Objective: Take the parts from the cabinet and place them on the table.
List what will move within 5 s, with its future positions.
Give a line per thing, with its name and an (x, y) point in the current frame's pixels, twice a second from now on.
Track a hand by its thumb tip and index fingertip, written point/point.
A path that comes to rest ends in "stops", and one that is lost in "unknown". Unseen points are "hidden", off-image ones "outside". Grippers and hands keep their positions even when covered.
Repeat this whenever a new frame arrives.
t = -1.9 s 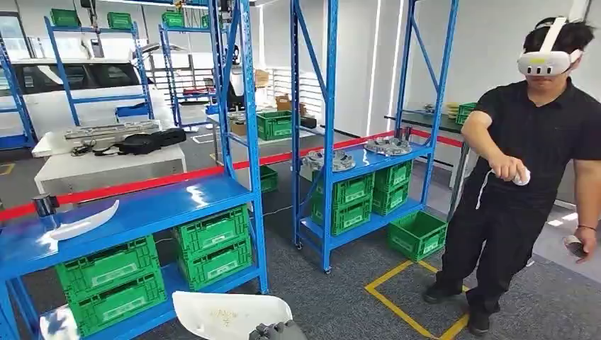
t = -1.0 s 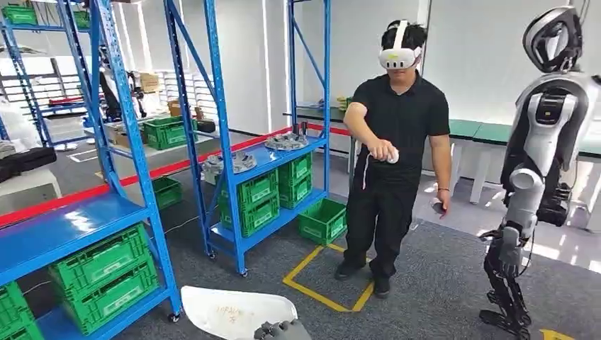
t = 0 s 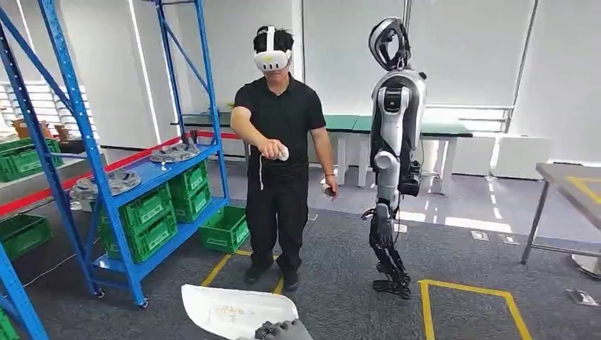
white curved plastic part: (239, 313) (248, 306) (258, 301) (282, 304) (311, 291) (332, 292) (336, 296) (330, 296) (326, 290) (325, 273) (325, 249)
right robot hand: (268, 335)/(257, 330) (275, 329)/(265, 323) (283, 325)/(274, 318) (305, 329)/(295, 323) (333, 317)/(324, 310) (353, 318)/(344, 312) (357, 322)/(347, 315) (352, 322)/(341, 315) (347, 317)/(336, 310) (346, 301)/(335, 293) (346, 278)/(336, 270)

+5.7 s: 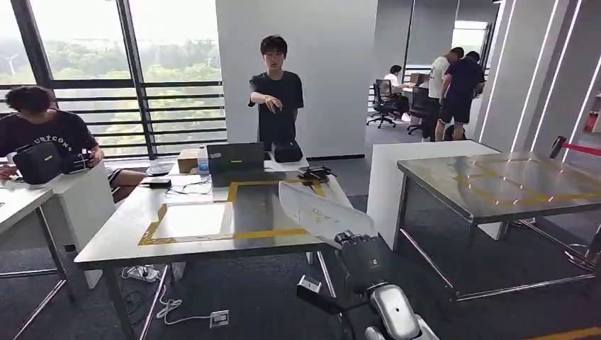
white curved plastic part: (325, 217) (323, 218) (321, 220) (317, 220) (313, 221) (303, 229) (289, 243) (275, 257) (269, 270) (271, 252) (262, 248)
right robot hand: (346, 246)/(336, 238) (344, 247)/(334, 239) (342, 249)/(332, 240) (340, 250)/(330, 242) (336, 250)/(326, 242) (326, 258)/(317, 250) (313, 271)/(303, 264) (299, 284)/(290, 277) (293, 298)/(284, 290) (297, 279)/(287, 272) (290, 276)/(280, 270)

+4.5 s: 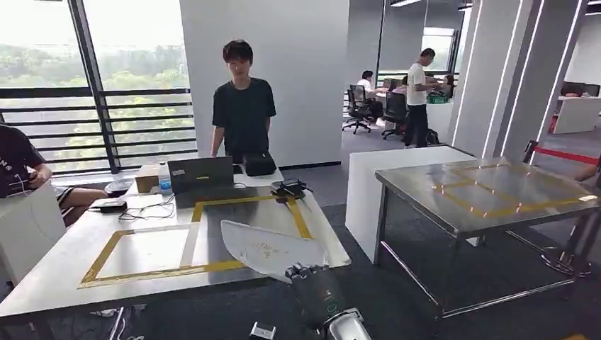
white curved plastic part: (271, 252) (262, 248) (244, 257) (230, 267) (224, 271) (224, 267) (225, 262) (227, 258) (231, 255) (232, 256) (230, 260)
right robot hand: (297, 279)/(287, 272) (290, 276)/(280, 270) (273, 284)/(263, 277) (260, 293)/(250, 286) (256, 298)/(245, 291) (256, 293)/(247, 286) (257, 288)/(248, 282) (259, 285)/(249, 278) (261, 282)/(251, 275) (262, 283)/(252, 276) (261, 287)/(251, 281)

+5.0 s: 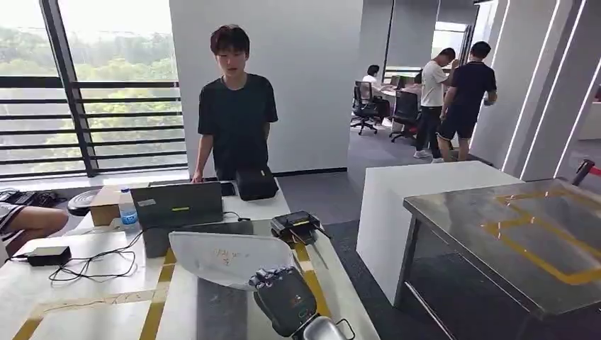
white curved plastic part: (230, 260) (225, 265) (227, 266) (225, 268) (220, 271) (217, 275) (212, 279) (211, 283) (202, 338) hidden hidden
right robot hand: (261, 287)/(251, 281) (257, 290)/(247, 284) (257, 292)/(246, 285) (255, 294)/(245, 288) (253, 297)/(243, 291) (251, 301)/(240, 295) (248, 305)/(237, 299) (247, 309)/(236, 302) (240, 332)/(225, 297) (244, 336)/(222, 290) (247, 338)/(227, 283)

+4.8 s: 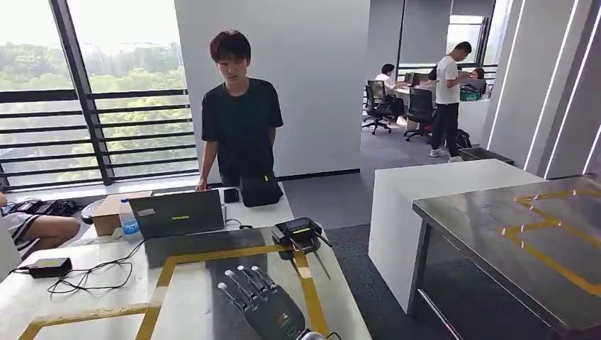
white curved plastic part: hidden hidden hidden hidden hidden (214, 339) (233, 338) (235, 333) (254, 323) (254, 314) (263, 299)
right robot hand: (247, 339)/(221, 286) (247, 338)/(237, 278) (248, 336)/(254, 271) (329, 313)/(346, 262) (382, 314)/(408, 271) (379, 325)/(407, 280) (370, 332)/(398, 289) (371, 339)/(389, 308) (368, 339)/(385, 316) stops

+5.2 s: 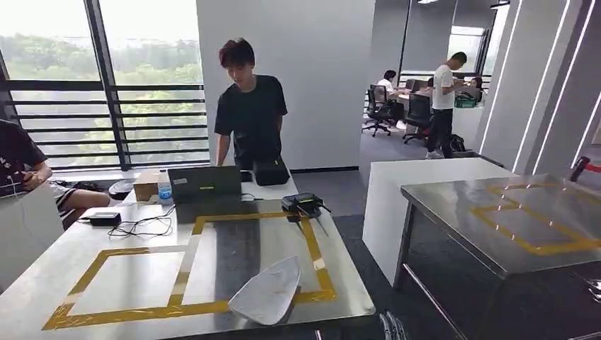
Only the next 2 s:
white curved plastic part: (268, 292) (283, 273) (281, 258) (285, 245) (283, 233)
right robot hand: (366, 339)/(381, 315) (368, 338)/(384, 304) (374, 334)/(393, 285) outside outside

